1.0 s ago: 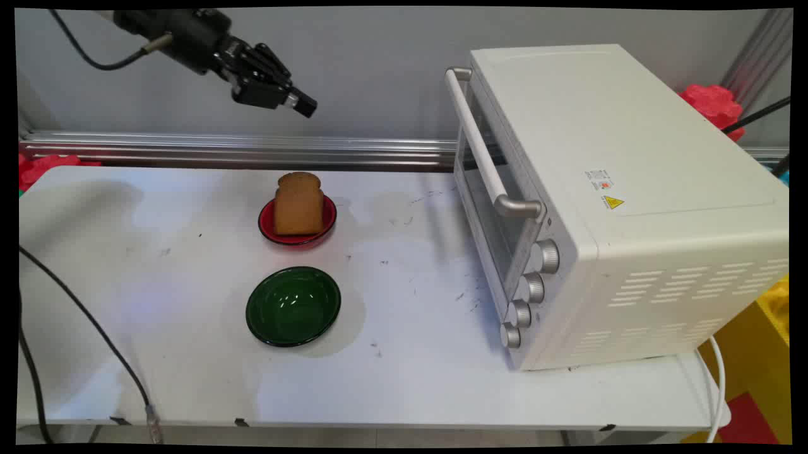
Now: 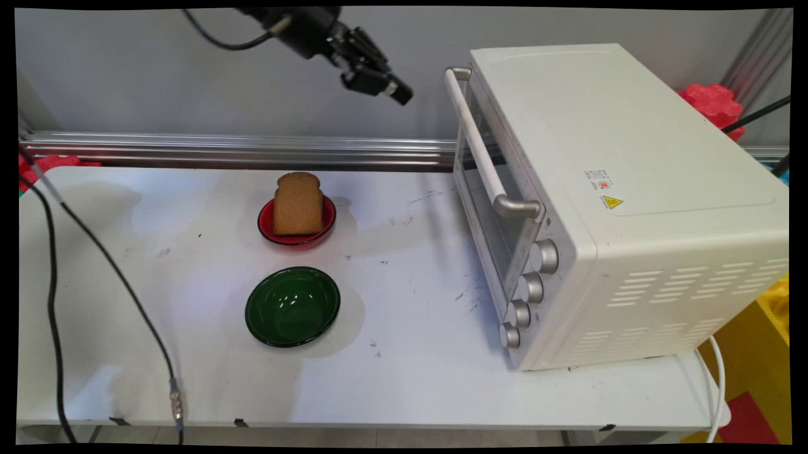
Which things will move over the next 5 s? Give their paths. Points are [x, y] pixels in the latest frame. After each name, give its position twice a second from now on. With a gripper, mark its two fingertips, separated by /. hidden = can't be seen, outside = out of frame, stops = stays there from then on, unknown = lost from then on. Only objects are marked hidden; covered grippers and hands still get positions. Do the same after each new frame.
white toaster oven door: [492, 187] [492, 187] [492, 187] [492, 187] [492, 187] [492, 187] [492, 187] [485, 188] [470, 191] [453, 198] [442, 203]
black robot gripper: [407, 101]/[410, 93] [450, 88]/[455, 80] [462, 96]/[467, 88] [473, 105]/[478, 98] [479, 116]/[483, 108] [487, 124]/[491, 117] [490, 131]/[493, 123] [479, 140]/[482, 132] [454, 151]/[456, 144] [424, 162]/[426, 154] [408, 177]/[412, 169]

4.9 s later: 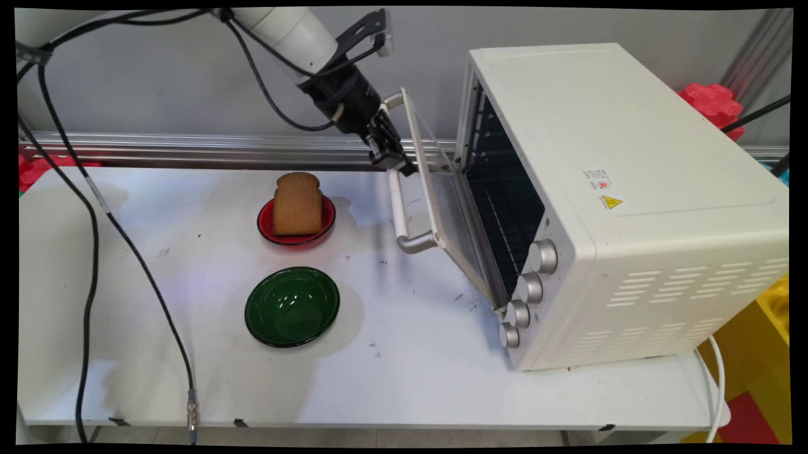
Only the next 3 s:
white toaster oven door: [443, 202] [433, 207] [427, 211] [423, 215] [419, 218] [415, 222] [413, 226]
black robot gripper: [410, 175]/[414, 168] [392, 187]/[395, 179] [383, 194]/[385, 187] [378, 200]/[380, 192] [371, 206]/[374, 198] [363, 211]/[365, 203] [359, 214]/[361, 207]

